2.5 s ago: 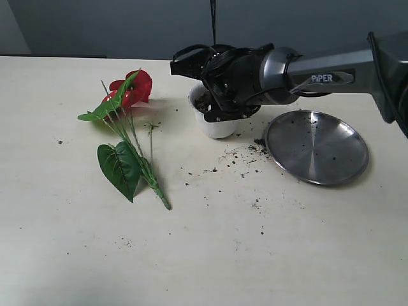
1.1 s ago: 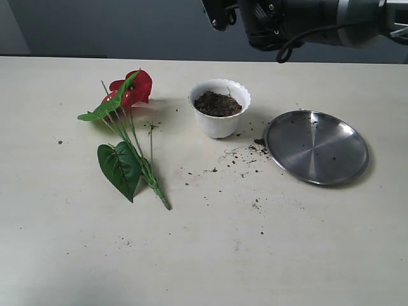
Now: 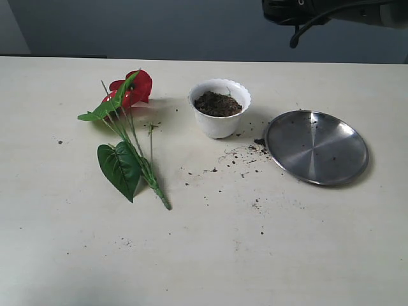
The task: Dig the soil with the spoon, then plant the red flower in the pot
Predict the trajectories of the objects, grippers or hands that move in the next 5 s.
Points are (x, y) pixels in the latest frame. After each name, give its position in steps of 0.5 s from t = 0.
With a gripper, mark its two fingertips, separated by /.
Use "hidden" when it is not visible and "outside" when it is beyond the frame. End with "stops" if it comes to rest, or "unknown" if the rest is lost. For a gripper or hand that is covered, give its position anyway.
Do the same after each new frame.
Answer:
metal spoon: hidden hidden hidden hidden hidden hidden hidden hidden (394, 3) (370, 37) (342, 82)
right gripper: outside outside outside outside outside outside outside outside outside (349, 34)/(356, 33) (333, 65)/(339, 65)

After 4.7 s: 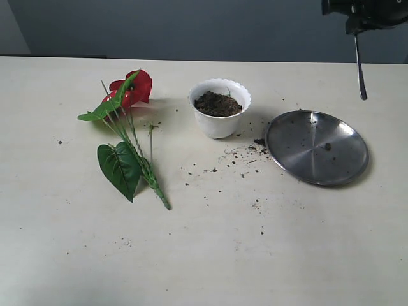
metal spoon: (358, 55) (331, 99) (328, 124) (325, 142) (321, 149) (320, 149) (319, 148) stops
right gripper: (349, 34)/(356, 33) (321, 86)/(328, 85) (319, 113)/(326, 113) (316, 134)/(323, 133) (316, 146)/(321, 146) (315, 148)/(321, 147) (316, 127)/(322, 127) (317, 101)/(323, 101) (318, 75)/(324, 75) (333, 2)/(339, 2) outside

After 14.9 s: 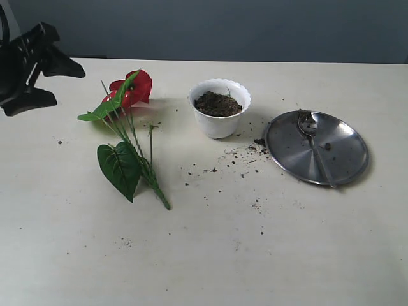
left gripper: (56, 103)/(85, 75) (85, 136)/(113, 109) (85, 125)/(113, 96) (88, 132)/(121, 92) (88, 133)/(124, 93) (89, 134)/(129, 100) (91, 135)/(137, 109) (90, 132)/(141, 117) (91, 134)/(144, 127) (98, 142)/(149, 138) (101, 144)/(152, 142)

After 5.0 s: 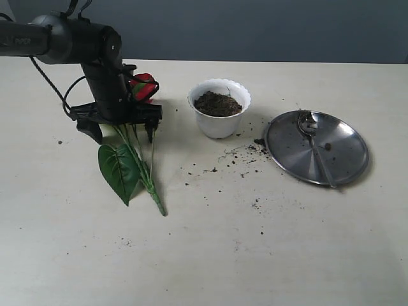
red flower with green leaves: (128, 140) (128, 140) (127, 142) (127, 142) (127, 142) (124, 145) (118, 147) (117, 146) (114, 140) (111, 132) (113, 114)
left gripper: (101, 144)/(152, 142) (101, 144)/(152, 142) (101, 146)/(152, 144) (101, 146)/(152, 144) (103, 146)/(150, 145) (112, 145)/(141, 145) (124, 145)/(131, 145) (124, 144)/(131, 145) (122, 137)/(128, 138) (120, 128)/(127, 129) (123, 109)/(130, 111)

